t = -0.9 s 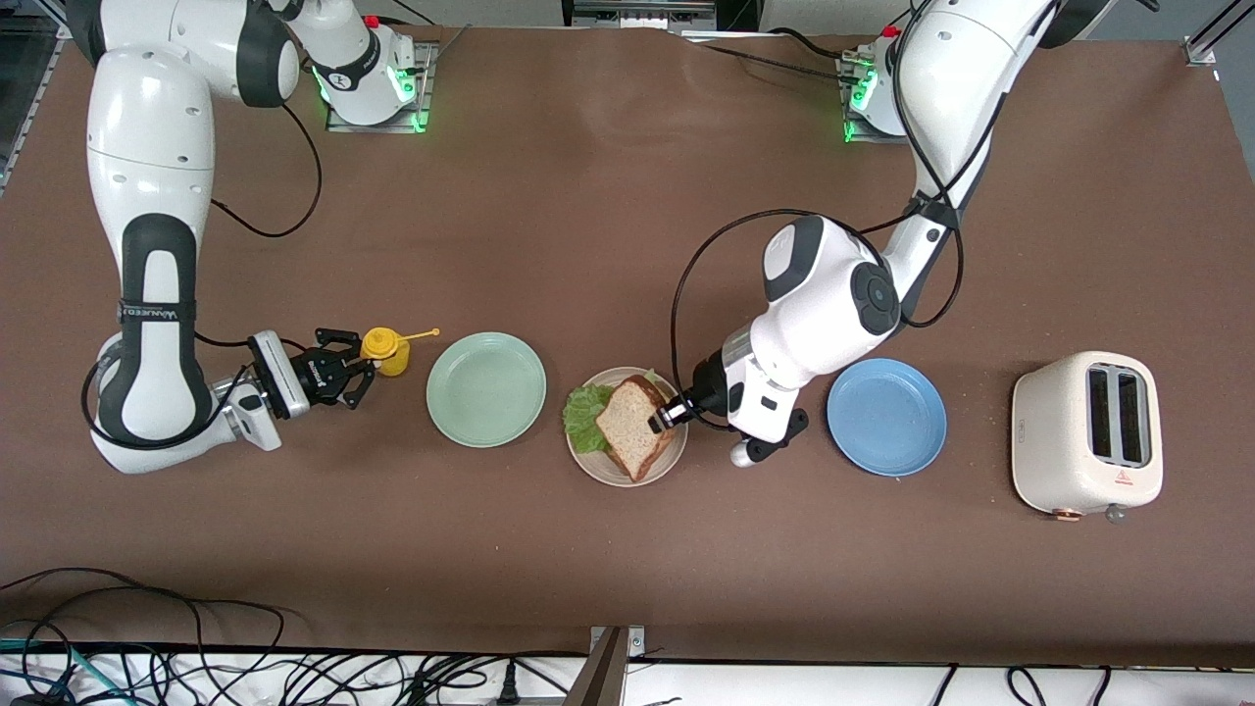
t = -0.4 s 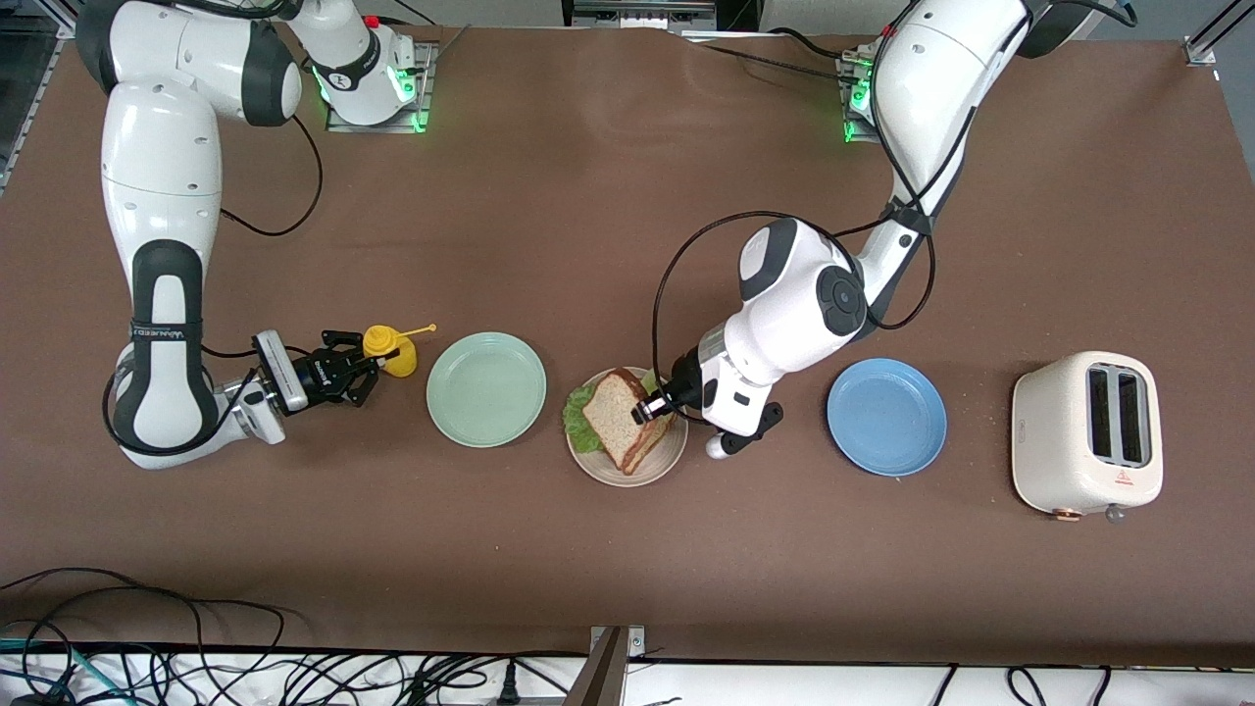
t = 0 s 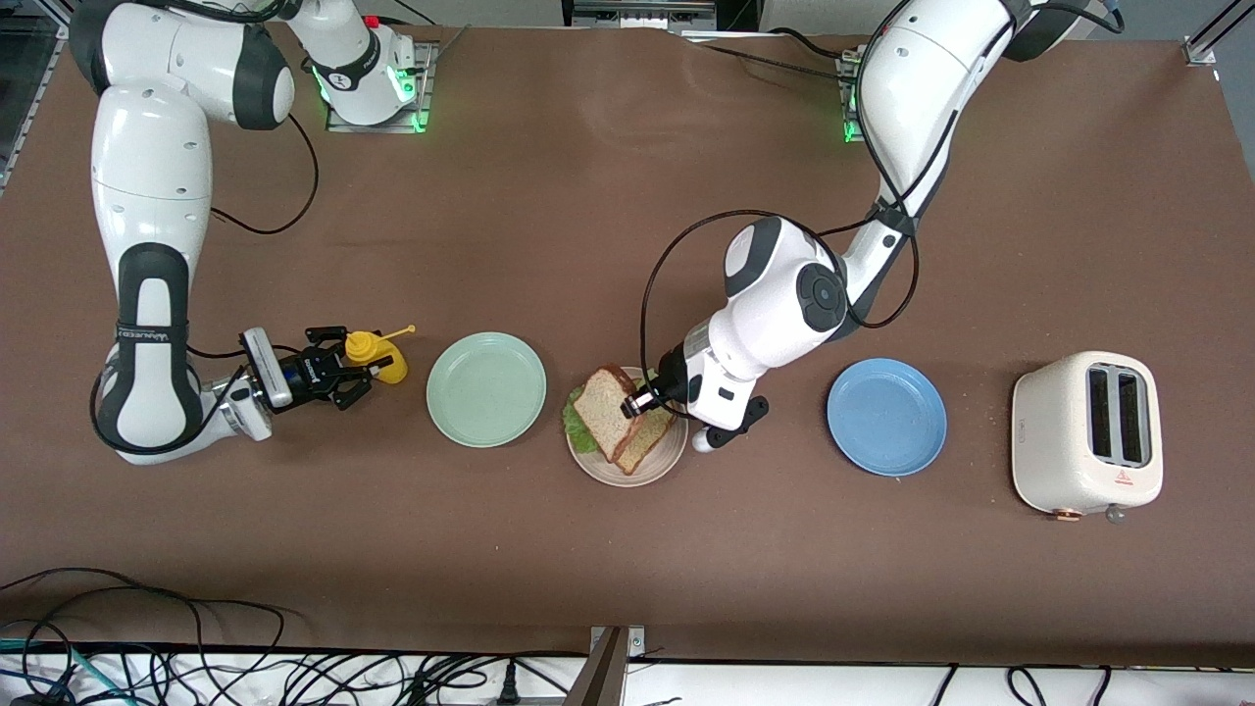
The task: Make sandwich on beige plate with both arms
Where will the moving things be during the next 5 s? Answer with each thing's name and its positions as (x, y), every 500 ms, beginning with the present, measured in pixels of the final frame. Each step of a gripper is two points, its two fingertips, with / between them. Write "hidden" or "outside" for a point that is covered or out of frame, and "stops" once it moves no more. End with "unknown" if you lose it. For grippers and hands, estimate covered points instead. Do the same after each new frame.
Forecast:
bread slice: (608, 412) (610, 412) (614, 412) (618, 409) (622, 409) (627, 412) (635, 412) stops
robot's left gripper: (622, 410)/(626, 408) (624, 412)/(628, 409) (623, 421)/(643, 409) (628, 428)/(667, 403) (624, 417)/(664, 393) (641, 430)/(679, 404) (656, 437)/(695, 412) (700, 440)/(746, 416) (814, 422)/(871, 402) (954, 382)/(1026, 376) (1057, 343)/(1133, 342)
robot's right gripper: (392, 356)/(382, 334) (358, 373)/(341, 326) (298, 380)/(285, 327) (249, 390)/(242, 332) (221, 382)/(232, 331) (152, 337)/(203, 302) (119, 275)/(191, 275) (107, 257)/(179, 263) (101, 236)/(175, 239) stops

